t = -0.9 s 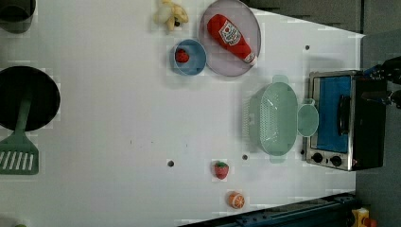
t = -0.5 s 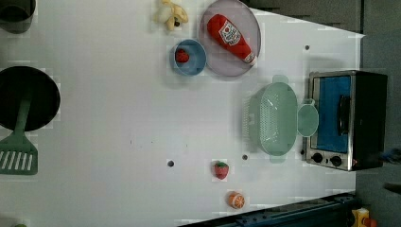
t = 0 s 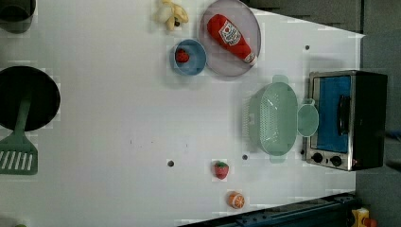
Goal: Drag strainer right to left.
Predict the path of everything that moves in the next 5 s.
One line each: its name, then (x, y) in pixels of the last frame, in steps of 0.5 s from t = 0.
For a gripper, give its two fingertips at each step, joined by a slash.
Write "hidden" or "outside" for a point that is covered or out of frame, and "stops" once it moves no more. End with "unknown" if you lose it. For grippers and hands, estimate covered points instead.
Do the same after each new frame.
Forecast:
green oval strainer: (274, 119) (274, 119) (274, 119) (274, 119) (266, 117) (257, 117) (242, 119) (225, 121) (207, 123) (192, 123) (180, 122)
black robot gripper: (377, 134)/(385, 163) (293, 113)/(302, 140) (266, 109)/(272, 134) (261, 108)/(262, 134) (253, 107)/(254, 133) (242, 106)/(244, 135) (226, 107)/(227, 137) (207, 107)/(207, 138) (187, 107)/(187, 138) (170, 108)/(171, 139) (156, 111)/(158, 142)

